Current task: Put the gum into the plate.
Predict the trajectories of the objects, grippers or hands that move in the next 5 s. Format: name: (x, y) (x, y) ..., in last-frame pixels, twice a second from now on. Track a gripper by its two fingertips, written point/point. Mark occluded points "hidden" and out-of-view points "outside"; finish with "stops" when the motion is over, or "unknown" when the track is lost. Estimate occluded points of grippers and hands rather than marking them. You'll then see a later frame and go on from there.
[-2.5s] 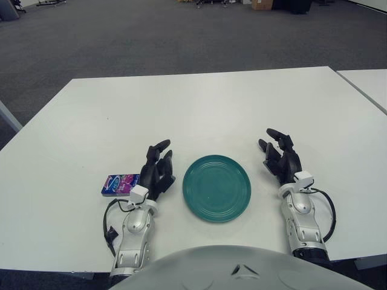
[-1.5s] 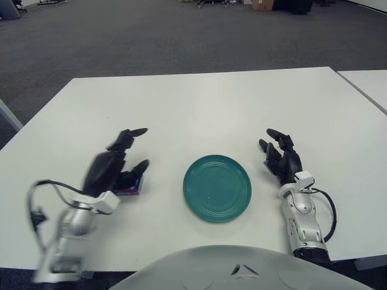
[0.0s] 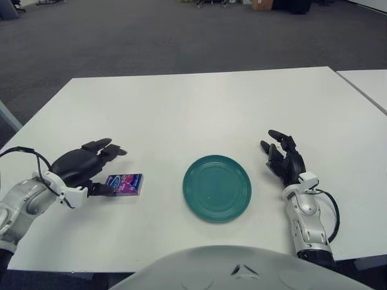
blue and pink gum pack: (122, 185) (122, 185) (122, 185) (122, 184) (122, 183) (120, 185) (115, 190) (125, 167) (144, 151) (167, 141) (199, 152)
left gripper: (114, 190)/(126, 153) (116, 192)/(128, 156) (118, 192)/(130, 159) (119, 195)/(131, 166) (112, 193)/(127, 170) (108, 191)/(124, 173) (106, 189)/(126, 175) (115, 172)/(135, 155) (134, 160)/(151, 139) (158, 152)/(173, 128) (189, 161)/(204, 138)

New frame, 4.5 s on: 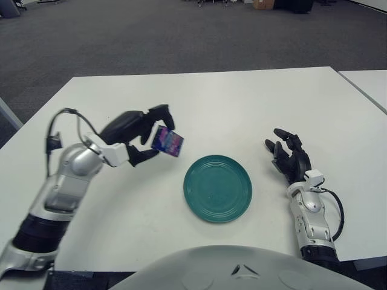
blue and pink gum pack: (167, 141) (199, 152) (216, 165) (226, 180) (238, 178) stops
left gripper: (158, 152)/(173, 128) (189, 161)/(204, 138) (208, 174)/(223, 152) (215, 169)/(223, 160) (213, 183)/(228, 156) (205, 181)/(217, 137) (195, 167)/(193, 123) (177, 150)/(169, 125) (164, 145)/(159, 133) (166, 150)/(160, 139) (169, 155)/(164, 144)

